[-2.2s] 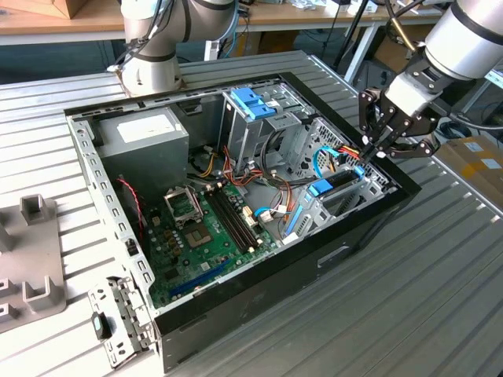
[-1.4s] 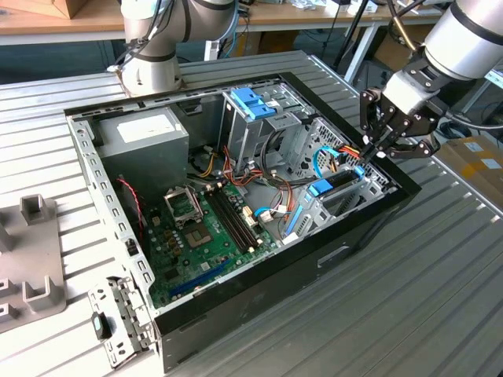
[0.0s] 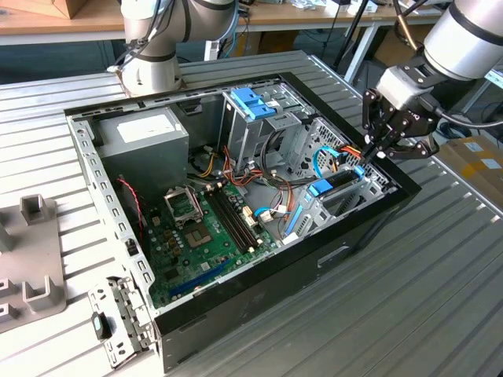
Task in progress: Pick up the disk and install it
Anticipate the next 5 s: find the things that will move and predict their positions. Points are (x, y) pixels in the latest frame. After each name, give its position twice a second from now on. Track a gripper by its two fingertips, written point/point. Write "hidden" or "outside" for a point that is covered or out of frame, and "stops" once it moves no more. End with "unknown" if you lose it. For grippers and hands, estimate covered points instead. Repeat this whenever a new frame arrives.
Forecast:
multicolored power cable: (349, 152) (348, 153) (347, 153) (344, 154) (342, 155) (341, 156) (339, 157) (338, 158) stops
gripper: (368, 155)/(370, 158) (367, 155)/(370, 159) (364, 157)/(367, 160) (361, 159)/(364, 162) (359, 159)/(362, 162) (357, 159)/(360, 162) (356, 160)/(359, 163) (355, 161)/(358, 164) (354, 163)/(356, 166) stops

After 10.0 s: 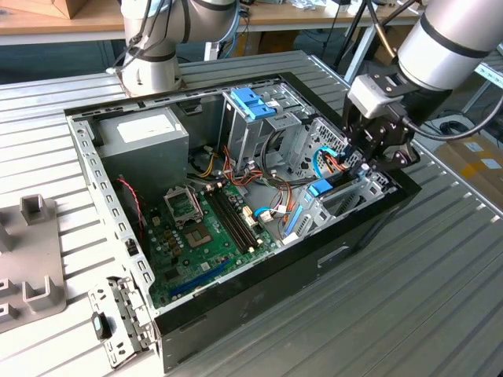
gripper: (347, 158)/(357, 171) (349, 158)/(357, 168) (359, 160)/(359, 161) (367, 157)/(367, 157) (372, 155)/(372, 155) (372, 155)/(373, 155) (373, 155)/(373, 155) (372, 154)/(374, 156) (369, 150)/(376, 159) (366, 146)/(380, 163) (364, 144)/(381, 165)

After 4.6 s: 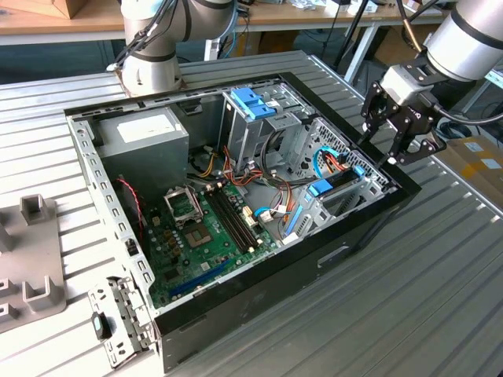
gripper: (366, 145)/(380, 163) (363, 144)/(380, 165) (359, 146)/(376, 167) (359, 145)/(376, 166) (359, 144)/(376, 165) (355, 145)/(372, 167) (351, 146)/(368, 168) (346, 148)/(363, 170) (341, 149)/(358, 172) stops

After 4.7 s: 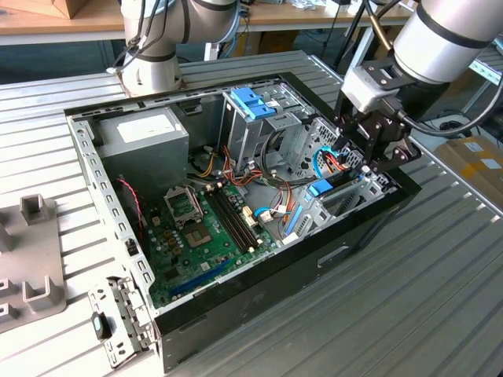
gripper: (340, 150)/(357, 173) (339, 151)/(356, 174) (339, 151)/(356, 174) (343, 158)/(351, 169) (346, 162)/(348, 165) (346, 162)/(348, 165) (346, 162)/(348, 166) (346, 163)/(349, 167) (345, 165)/(347, 168) stops

